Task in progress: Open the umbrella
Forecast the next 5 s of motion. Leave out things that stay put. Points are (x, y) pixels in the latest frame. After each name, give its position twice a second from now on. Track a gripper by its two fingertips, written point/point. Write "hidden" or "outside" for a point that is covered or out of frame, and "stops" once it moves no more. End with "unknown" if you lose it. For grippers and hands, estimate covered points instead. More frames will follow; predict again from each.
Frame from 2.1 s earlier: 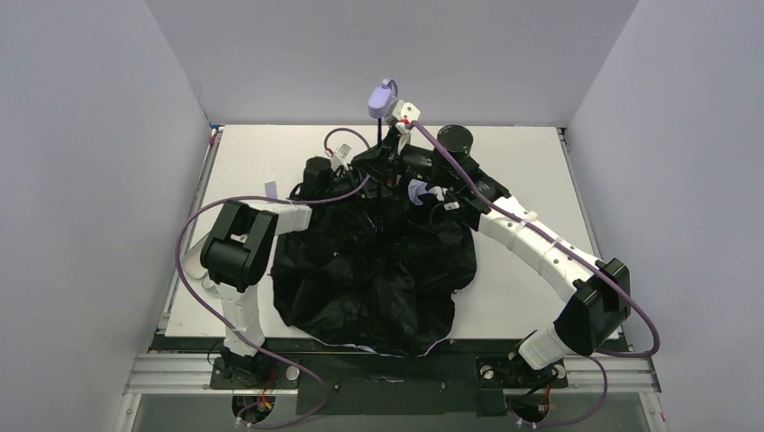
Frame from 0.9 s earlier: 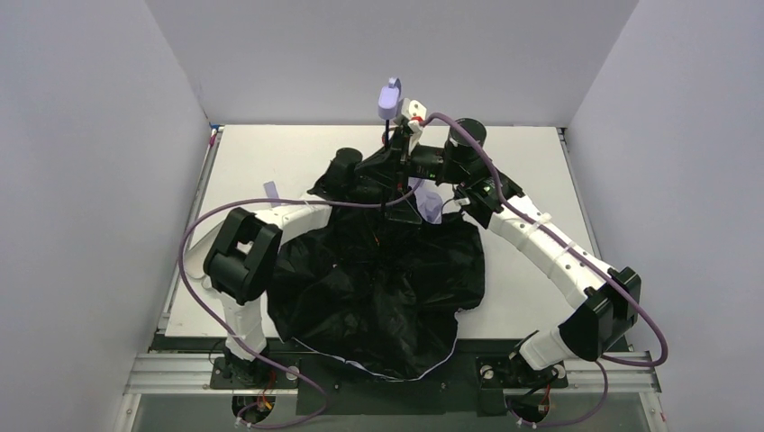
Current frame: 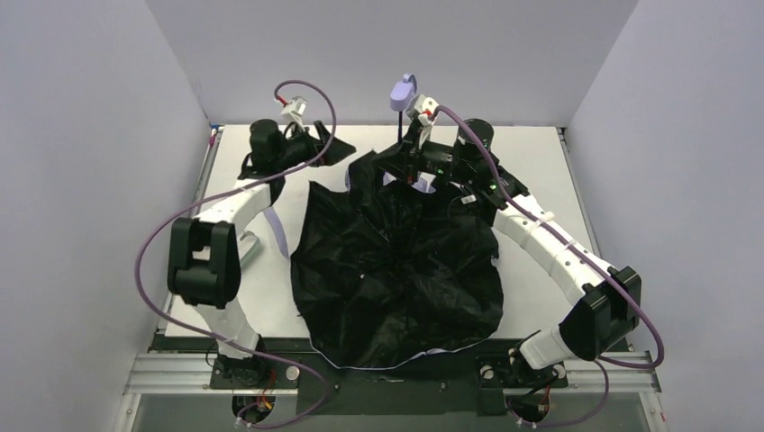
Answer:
robot's left gripper: (340, 149)/(356, 149) (371, 197)/(378, 211) (385, 217)/(390, 234) (364, 241)/(365, 255) (363, 242)/(364, 255) (358, 250)/(358, 254) (341, 253)/(341, 254) (333, 248)/(333, 249) (344, 220)/(347, 241) (355, 163)/(370, 186) (392, 154)/(403, 191)
robot's right gripper: (372, 161)/(372, 161) (379, 154)/(379, 154) (384, 151)/(384, 151) (419, 194)/(432, 174) (428, 233)/(432, 222) (442, 253)/(442, 251) (463, 258)/(463, 258) (478, 262)/(479, 256) (463, 238)/(470, 220) (425, 202)/(441, 184) (434, 209)/(452, 209)

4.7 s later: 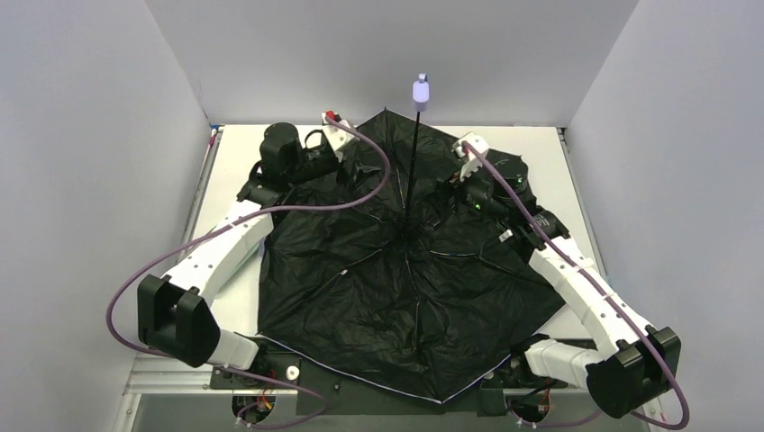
lavender umbrella with black lining: (406, 251) (406, 251) (406, 251) (405, 251) (405, 251) (408, 252) (420, 250) (444, 235) (492, 195) (516, 139) (511, 115)
robot's left gripper: (365, 139)/(381, 167) (393, 147)/(407, 182) (401, 123)/(423, 146) (399, 120)/(419, 138) (399, 136)/(415, 153) (417, 156)/(417, 156) (416, 141)/(416, 141) (403, 131)/(405, 133) (327, 150)/(352, 180) (231, 160)/(264, 151) (337, 173)/(355, 188)
robot's right gripper: (424, 195)/(442, 184) (429, 214)/(448, 213) (410, 206)/(430, 194) (402, 205)/(414, 197) (398, 207)/(401, 205) (397, 208)/(400, 205) (400, 200)/(402, 197) (407, 190)/(408, 189) (448, 173)/(448, 172) (440, 140)/(439, 139) (447, 132)/(446, 131)

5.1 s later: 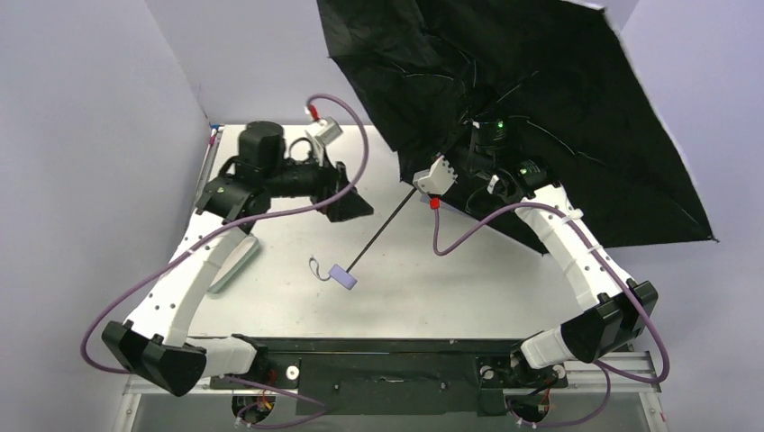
robot's left gripper: (358, 192)/(373, 209) (381, 239)/(386, 246) (374, 238)/(375, 239) (372, 229)/(372, 229) (363, 225)/(363, 226) (356, 228)/(357, 228) (354, 227)/(354, 227) (353, 221)/(353, 221) stops
robot's right gripper: (448, 131)/(448, 130) (451, 130)/(451, 129) (459, 136)/(459, 135) (460, 123)/(459, 122) (452, 120)/(452, 119) (458, 111)/(458, 109) (468, 100)/(467, 98) (471, 94)/(471, 92) (469, 93)/(469, 91) (468, 92)/(467, 89) (482, 89)/(481, 86)

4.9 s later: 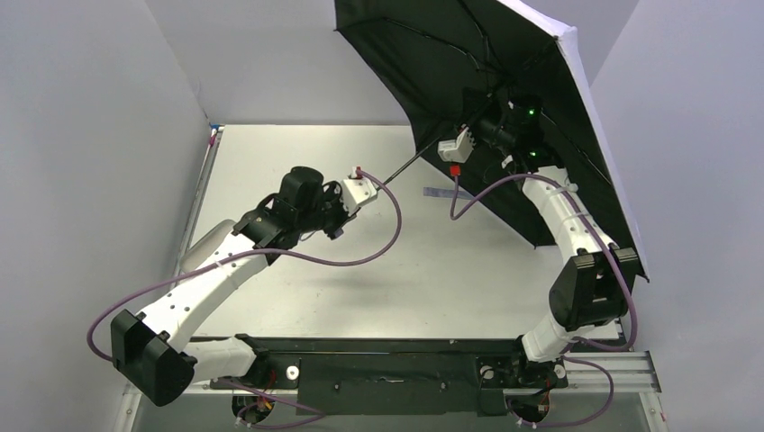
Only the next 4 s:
lavender umbrella with black lining: (501, 110) (516, 122) (507, 131) (501, 131) (483, 125) (462, 133) (451, 159) (446, 179) (446, 179)
robot's left gripper: (352, 221)/(352, 221) (360, 224)/(360, 225) (358, 243)/(358, 243) (360, 248)/(360, 248) (370, 238)/(370, 238) (377, 245)/(378, 246) (381, 254)/(382, 256) (344, 232)/(363, 255) (257, 225)/(290, 238)
robot's right gripper: (470, 92)/(469, 89) (496, 96)/(494, 89) (492, 116)/(486, 98) (480, 143)/(472, 124) (451, 188)/(444, 171) (470, 261)/(468, 237) (470, 290)/(471, 263) (479, 285)/(484, 260) (501, 272)/(516, 249)

